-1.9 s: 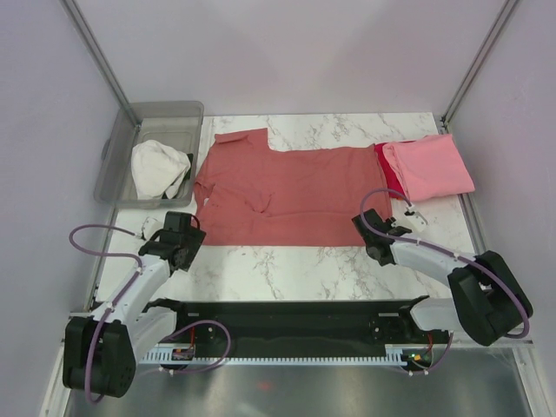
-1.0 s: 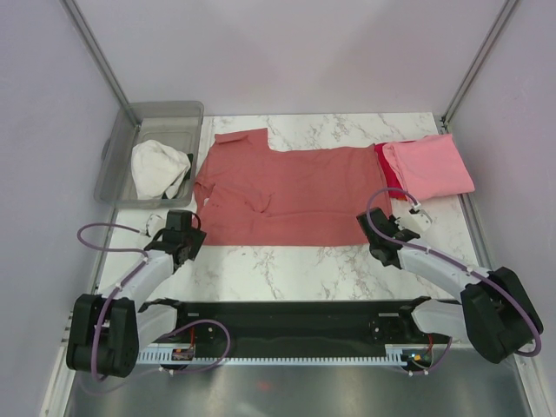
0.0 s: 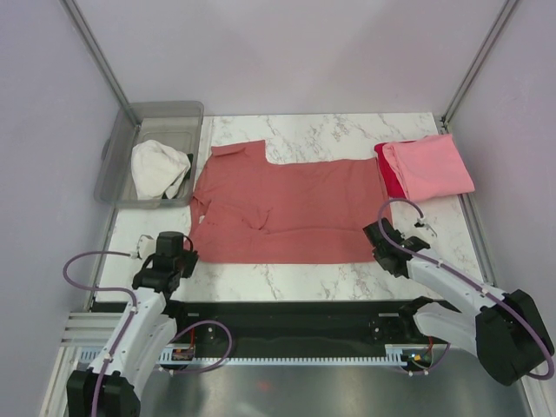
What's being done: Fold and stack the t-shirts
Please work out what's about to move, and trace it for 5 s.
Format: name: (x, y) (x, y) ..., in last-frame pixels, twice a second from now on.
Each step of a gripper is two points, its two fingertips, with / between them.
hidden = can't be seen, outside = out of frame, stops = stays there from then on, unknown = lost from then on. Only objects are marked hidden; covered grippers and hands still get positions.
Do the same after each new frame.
robot's left gripper: (195, 256)/(195, 256) (186, 248)/(200, 224) (199, 200)/(219, 186) (214, 208)/(233, 198) (221, 211)/(240, 205) (222, 210)/(243, 206) (223, 211)/(244, 207) (223, 210)/(244, 206) (221, 209)/(243, 203) (218, 184)/(242, 174) (223, 154)/(244, 146)
robot's right gripper: (384, 257)/(384, 257) (368, 218)/(393, 231) (347, 184)/(374, 189) (350, 172)/(375, 179) (354, 175)/(379, 183) (357, 180)/(380, 187) (365, 156)/(380, 162) (368, 162)/(378, 166) (372, 159)/(376, 160) (368, 160)/(368, 160) (366, 164)/(366, 164)

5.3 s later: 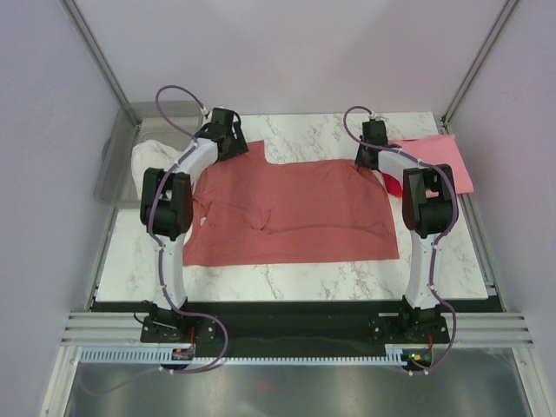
dusty red t-shirt: (288, 209) (288, 209) (288, 209) (288, 210) (289, 210) (290, 215) (292, 221) (293, 226) stops
robot's left gripper: (223, 159)/(243, 152) (217, 159)/(236, 148) (228, 154)/(228, 154) (228, 152)/(228, 152) (228, 157)/(228, 157) (227, 162)/(227, 162) (217, 177)/(217, 177) (217, 186)/(217, 186) (214, 193)/(214, 193) (205, 227)/(226, 219) (211, 219)/(236, 213)
robot's right gripper: (363, 163)/(363, 163) (363, 162)/(363, 162) (363, 162)/(363, 162) (367, 160)/(367, 160) (373, 162)/(373, 162) (377, 167)/(377, 167) (386, 180)/(386, 180) (391, 187)/(391, 187) (389, 197)/(389, 197) (390, 212)/(398, 216) (373, 195)/(382, 199)

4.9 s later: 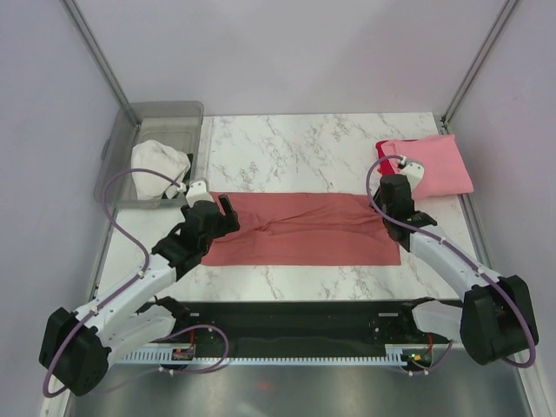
robot's left gripper: (212, 220)/(235, 213) (212, 220)/(239, 213) (209, 229)/(236, 223) (202, 233)/(228, 225) (201, 232)/(227, 224) (201, 236)/(227, 227) (202, 231)/(228, 222) (201, 229)/(227, 219) (202, 229)/(227, 219) (202, 226)/(229, 216) (208, 204)/(232, 193)
robot's right gripper: (376, 196)/(385, 199) (374, 197)/(385, 202) (385, 211)/(386, 212) (389, 222)/(390, 223) (387, 208)/(388, 208) (397, 211)/(398, 212) (353, 190)/(359, 192) (315, 195)/(320, 196) (324, 189)/(329, 190) (304, 185)/(316, 185) (273, 199)/(286, 199)

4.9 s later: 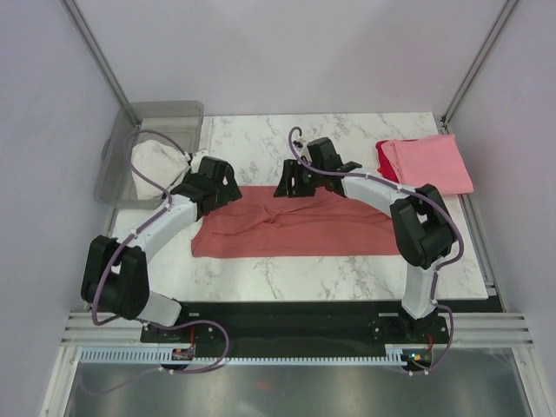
robot's left gripper: (208, 205)/(233, 194) (213, 213)/(237, 203) (214, 215)/(237, 206) stops
robot's right gripper: (275, 196)/(288, 196) (255, 212)/(268, 212) (259, 229)/(267, 228) (268, 240)/(283, 237) (245, 218)/(261, 212) (262, 204)/(277, 200) (241, 219)/(257, 216) (230, 232)/(243, 230) (229, 251)/(241, 243) (232, 249)/(246, 242) (262, 254)/(278, 246)

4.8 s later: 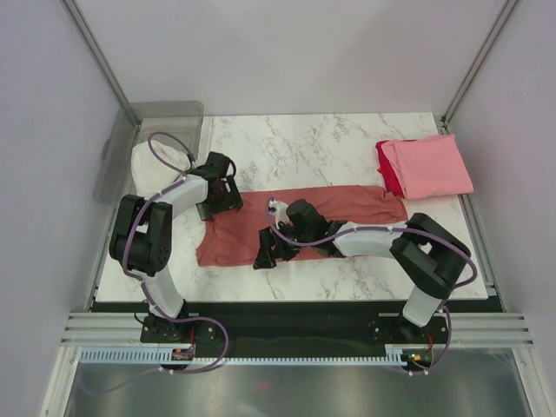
dusty red t-shirt: (304, 225) (304, 225) (304, 225) (304, 225) (304, 225) (304, 225) (303, 225) (308, 205) (313, 189) (315, 183) (318, 177)
robot's left gripper: (213, 218)/(236, 209) (212, 212)/(238, 202) (205, 238)/(231, 227) (205, 245)/(230, 234) (205, 245)/(230, 234) (206, 246)/(231, 235) (206, 246)/(231, 235) (206, 246)/(231, 236) (207, 246)/(232, 235) (210, 247)/(234, 236) (213, 244)/(237, 235)
robot's right gripper: (255, 266)/(271, 257) (282, 212)/(297, 209) (279, 181)/(292, 177) (280, 198)/(290, 191) (279, 197)/(290, 191) (281, 195)/(291, 188) (283, 199)/(283, 199) (298, 173)/(298, 173) (320, 153)/(320, 153) (332, 159)/(343, 162) (343, 217)/(354, 216)

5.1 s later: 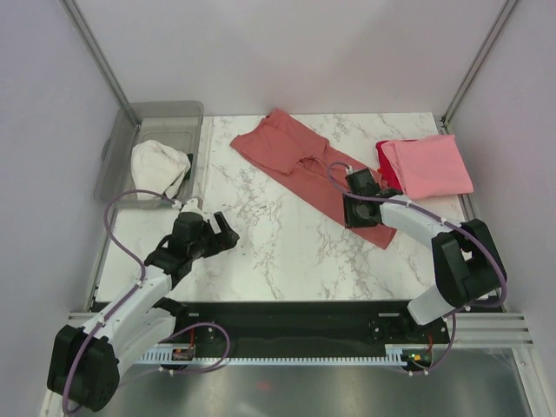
dusty red t-shirt: (318, 175) (318, 175) (314, 188) (297, 219) (294, 221) (293, 222) (293, 222) (295, 219) (299, 214) stops
robot's left gripper: (213, 244)/(237, 235) (214, 242)/(237, 234) (213, 242)/(237, 234) (213, 242)/(237, 234) (221, 253)/(245, 246) (228, 247)/(251, 240) (229, 241)/(253, 235) (232, 244)/(255, 239) (235, 241)/(258, 236) (244, 227)/(266, 223) (248, 225)/(269, 223)
robot's right gripper: (348, 225)/(360, 224) (356, 230)/(369, 229) (339, 244)/(339, 244) (254, 276)/(271, 268) (313, 204)/(327, 206) (322, 166)/(334, 171) (312, 155)/(319, 158) (325, 152)/(326, 152) (334, 176)/(342, 180) (311, 254)/(318, 253) (299, 279)/(306, 276)

